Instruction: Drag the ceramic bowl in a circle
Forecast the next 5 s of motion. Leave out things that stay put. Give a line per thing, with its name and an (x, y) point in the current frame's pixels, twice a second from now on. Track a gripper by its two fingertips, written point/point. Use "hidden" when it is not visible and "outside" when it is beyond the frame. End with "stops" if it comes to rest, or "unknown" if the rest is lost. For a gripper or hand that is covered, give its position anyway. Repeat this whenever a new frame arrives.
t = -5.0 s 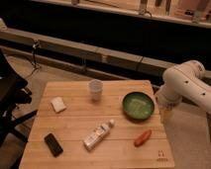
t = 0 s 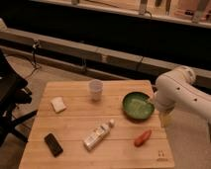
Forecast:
robot's right gripper: (163, 127)/(150, 104) (162, 127)/(149, 105) (162, 127)/(148, 105) (162, 128)/(147, 106) (162, 128)/(145, 106) (161, 128)/(144, 107) (160, 128)/(143, 108) (160, 127)/(142, 108) (159, 127)/(140, 109) (159, 128)/(140, 109) (158, 128)/(139, 110)

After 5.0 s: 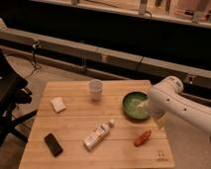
robot's right gripper: (158, 128)/(139, 110) (158, 127)/(138, 111) (158, 127)/(137, 111) (157, 127)/(136, 112) (157, 126)/(136, 112) (157, 126)/(135, 112) (157, 125)/(135, 112) stops

